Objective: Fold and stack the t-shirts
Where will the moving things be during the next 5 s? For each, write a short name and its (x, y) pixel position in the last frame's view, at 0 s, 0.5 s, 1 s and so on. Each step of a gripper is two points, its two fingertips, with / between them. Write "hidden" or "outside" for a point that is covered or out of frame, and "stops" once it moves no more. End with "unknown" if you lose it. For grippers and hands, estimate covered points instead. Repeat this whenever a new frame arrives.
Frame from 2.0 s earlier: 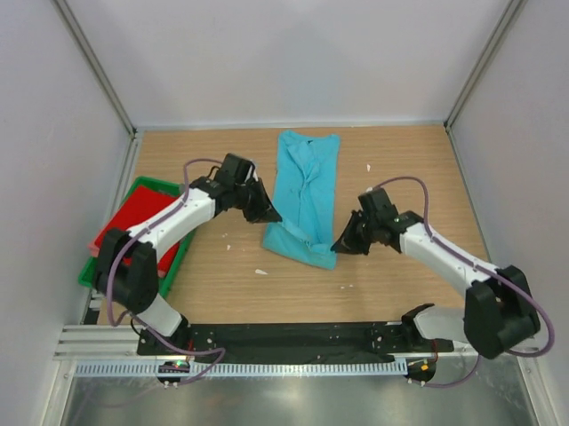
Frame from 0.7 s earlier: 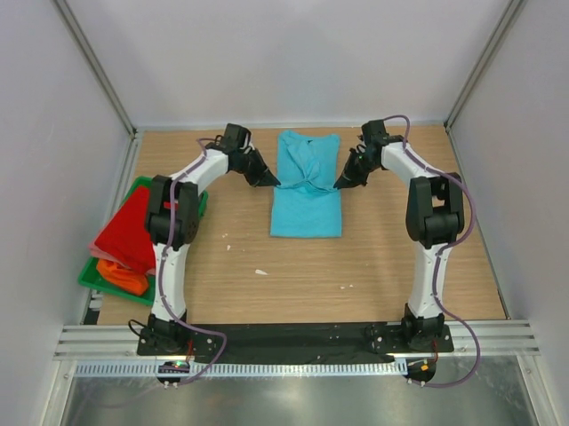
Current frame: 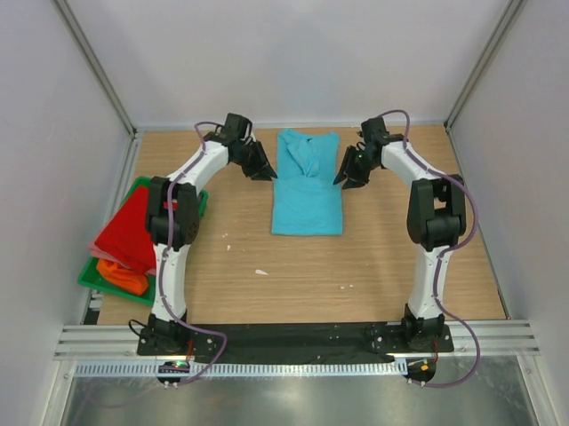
turquoise t-shirt: (308, 184) (309, 184) (312, 185) (313, 189) (318, 206) (324, 211) (324, 211) (324, 211) (324, 211) (324, 211) (314, 222)
robot's left gripper: (274, 179)/(277, 177) (299, 192)/(300, 192) (290, 219)/(293, 218) (286, 239)/(288, 238) (281, 260)/(283, 259) (272, 267)/(285, 262) (284, 265)/(293, 256) (292, 271)/(299, 260) (296, 268)/(298, 262) (296, 265)/(296, 265) (284, 277)/(284, 277)
robot's right gripper: (334, 183)/(341, 187) (316, 187)/(316, 188) (320, 187)/(323, 190) (334, 233)/(336, 235) (338, 256)/(340, 257) (347, 248)/(362, 256) (359, 254)/(373, 265) (361, 253)/(373, 263) (361, 257)/(372, 268) (357, 256)/(365, 264) (355, 267)/(355, 267)

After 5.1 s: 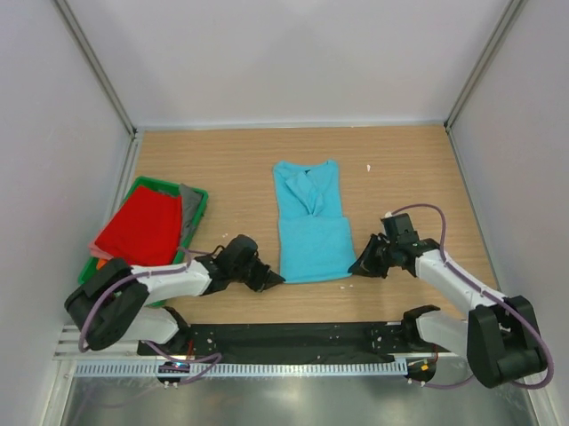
turquoise t-shirt: (312, 224) (306, 242) (302, 238) (297, 224) (302, 219) (299, 209) (299, 208) (299, 208) (297, 208) (310, 212) (354, 219)
robot's left gripper: (283, 279)/(283, 279) (273, 299)/(273, 299) (263, 252)/(263, 252) (261, 206)/(261, 206) (271, 191)/(271, 191) (255, 168)/(270, 153) (260, 173)/(277, 165) (265, 196)/(283, 191) (255, 205)/(274, 200) (252, 209)/(271, 204) (251, 222)/(268, 217)
robot's right gripper: (350, 270)/(350, 270) (350, 290)/(350, 290) (341, 262)/(341, 262) (328, 215)/(328, 215) (331, 200)/(331, 200) (337, 171)/(344, 177) (330, 164)/(343, 172) (325, 178)/(341, 185) (314, 187)/(327, 190) (331, 196)/(331, 196) (403, 233)/(403, 233)

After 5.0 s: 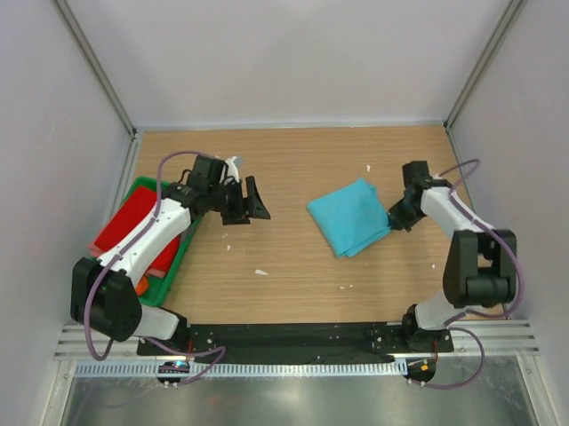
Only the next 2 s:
turquoise t-shirt: (350, 217) (417, 253) (437, 266) (442, 274) (442, 275)
robot's left gripper: (252, 221)/(269, 215) (252, 226)/(268, 222) (256, 241)/(271, 239) (256, 242)/(272, 239) (256, 247)/(270, 244)
robot's right gripper: (392, 227)/(393, 227) (457, 273)/(457, 273) (481, 280)/(481, 281) (487, 284)/(492, 293) (441, 215)/(457, 230)

